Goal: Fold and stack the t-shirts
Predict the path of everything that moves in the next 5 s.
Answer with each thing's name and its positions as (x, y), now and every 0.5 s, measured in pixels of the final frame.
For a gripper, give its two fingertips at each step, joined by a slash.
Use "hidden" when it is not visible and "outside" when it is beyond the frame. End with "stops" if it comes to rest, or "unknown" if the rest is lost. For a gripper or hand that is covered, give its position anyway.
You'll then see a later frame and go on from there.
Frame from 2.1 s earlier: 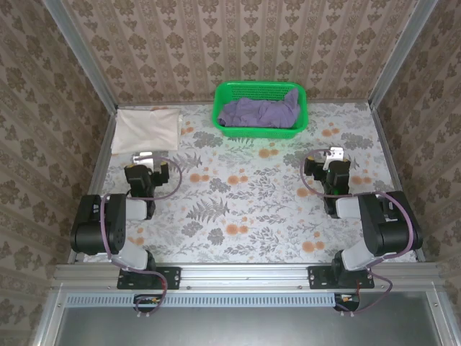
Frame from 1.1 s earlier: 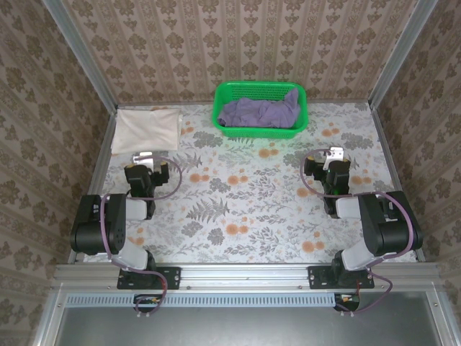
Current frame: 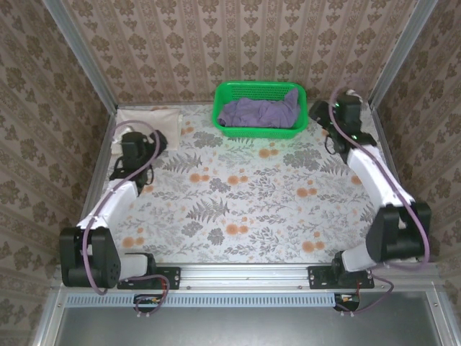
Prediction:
purple t-shirt: (261, 112) (261, 112) (261, 112) (255, 110) (282, 61) (241, 122) (218, 201) stops
green plastic basket: (260, 110) (260, 110) (260, 110) (260, 110) (260, 110) (260, 110) (260, 110) (260, 110) (260, 110) (269, 114) (284, 122)
robot's left gripper: (137, 152)/(156, 136) (182, 169)/(207, 166) (178, 173)/(204, 172) (174, 167)/(201, 165) (174, 146)/(201, 145) (171, 149)/(197, 148) (164, 192)/(190, 186) (170, 208)/(193, 204) (178, 217)/(192, 212) (189, 204)/(189, 204) (188, 191)/(188, 191)
robot's right gripper: (318, 107)/(335, 119) (270, 110)/(289, 117) (267, 116)/(279, 120) (271, 100)/(272, 101) (280, 23)/(281, 23) (247, 69)/(249, 69) (242, 124)/(264, 122) (320, 147)/(348, 153) (290, 137)/(306, 150) (286, 126)/(295, 137) (310, 128)/(311, 130)

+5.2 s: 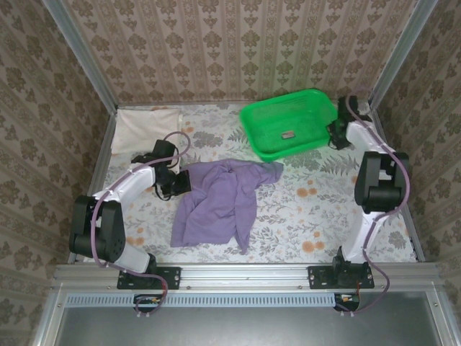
purple t-shirt: (220, 200) (221, 198) (221, 197) (220, 196) (218, 195) (218, 195) (218, 195) (218, 195) (220, 186) (226, 153) (237, 123)
green plastic basket: (290, 125) (328, 119) (342, 112) (348, 111) stops
robot's left gripper: (188, 191)/(188, 191) (193, 185)/(193, 185) (196, 181)/(196, 181) (195, 175)/(195, 175) (171, 179)/(184, 173) (165, 221)/(176, 215) (164, 241)/(174, 233) (165, 240)/(169, 236) (172, 199)/(172, 199) (156, 91)/(156, 91) (130, 30)/(130, 30)
robot's right gripper: (336, 137)/(336, 139) (375, 143)/(375, 145) (382, 128)/(383, 130) (387, 125)/(389, 141) (352, 103)/(362, 121) (258, 177)/(272, 179) (237, 232)/(251, 229) (229, 247)/(240, 243) (251, 210)/(252, 210) (305, 104)/(305, 104) (349, 50)/(350, 50)

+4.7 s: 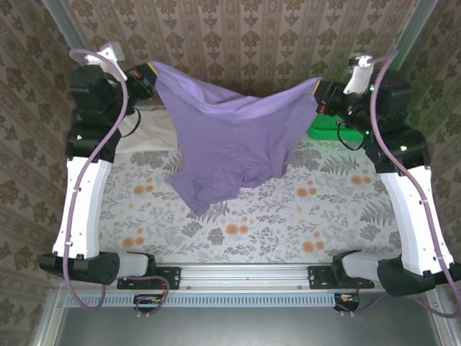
purple t-shirt: (229, 137) (243, 113) (234, 90) (224, 66) (223, 89) (224, 123) (225, 143) (229, 143) (241, 146) stops
robot's left gripper: (152, 67)/(152, 67) (116, 20)/(116, 20) (139, 35)/(139, 35) (123, 2)/(123, 2) (142, 143)/(153, 141) (135, 158)/(157, 148) (177, 185)/(194, 178) (213, 196)/(213, 196) (279, 202)/(288, 204) (187, 154)/(202, 146) (161, 175)/(174, 165)
robot's right gripper: (317, 85)/(318, 85) (367, 36)/(368, 35) (321, 41)/(322, 41) (320, 17)/(321, 17) (306, 139)/(315, 141) (314, 164)/(328, 174) (282, 170)/(295, 176) (279, 166)/(289, 172) (321, 173)/(330, 182) (289, 202)/(299, 210) (270, 210)/(282, 215)

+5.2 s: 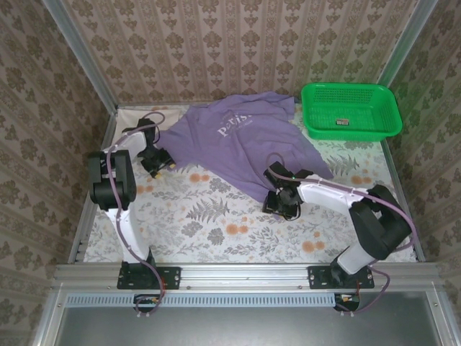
purple t-shirt: (243, 143) (244, 143) (246, 143) (251, 146) (256, 156) (259, 171) (260, 173) (255, 175) (235, 181) stops
robot's left gripper: (162, 175)/(171, 168) (165, 171)/(166, 170) (169, 167)/(177, 162) (176, 162)/(176, 162) (189, 190)/(189, 190) (175, 189)/(194, 186) (206, 133)/(219, 131) (208, 149)/(221, 149) (169, 175)/(183, 172) (181, 159)/(197, 154) (180, 177)/(196, 172)
robot's right gripper: (268, 212)/(279, 215) (276, 213)/(278, 214) (279, 213)/(279, 213) (282, 211)/(282, 211) (308, 216)/(309, 216) (331, 226)/(332, 227) (336, 219)/(345, 228) (320, 181)/(330, 188) (307, 172)/(317, 178) (307, 169)/(318, 174) (290, 166)/(301, 170)

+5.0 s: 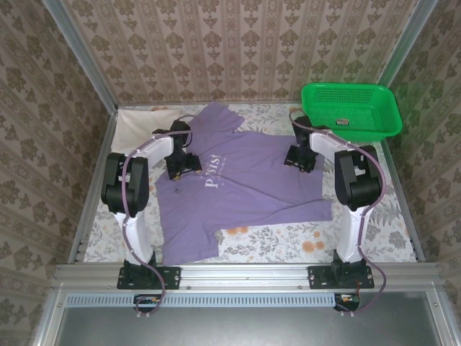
robot's left gripper: (180, 177)/(196, 172) (181, 163)/(197, 156) (167, 158)/(180, 152) (171, 221)/(178, 219) (164, 239)/(173, 235) (162, 244)/(172, 240) (165, 253)/(171, 251) (168, 259)/(173, 257) (171, 257)/(171, 257) (172, 232)/(172, 232) (163, 247)/(163, 247)
robot's right gripper: (290, 166)/(301, 170) (290, 156)/(305, 162) (330, 182)/(342, 192) (332, 210)/(337, 215) (327, 211)/(332, 216) (330, 214)/(331, 214) (329, 214)/(329, 215) (329, 214)/(329, 214) (330, 212)/(330, 212) (335, 216)/(335, 217) (330, 235)/(330, 236)

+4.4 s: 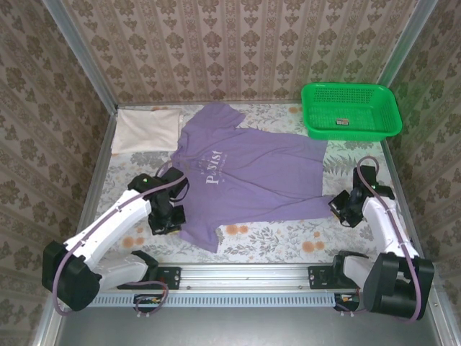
purple t-shirt: (236, 176) (237, 179) (238, 183) (238, 184) (241, 172) (242, 167) (242, 167) (242, 168) (245, 173) stops
robot's left gripper: (175, 231)/(175, 231) (164, 243)/(164, 243) (162, 246)/(162, 246) (162, 234)/(162, 234) (174, 168)/(174, 168) (184, 149)/(184, 149) (169, 152)/(179, 148) (181, 190)/(186, 188) (175, 205)/(180, 203) (172, 207)/(179, 205) (180, 199)/(184, 198)
robot's right gripper: (334, 214)/(335, 214) (330, 233)/(331, 233) (327, 241)/(327, 241) (326, 242)/(326, 243) (321, 205)/(321, 205) (326, 190)/(327, 190) (323, 182)/(330, 190) (307, 203)/(310, 206) (307, 221)/(314, 227) (312, 225)/(321, 232) (284, 211)/(292, 215)

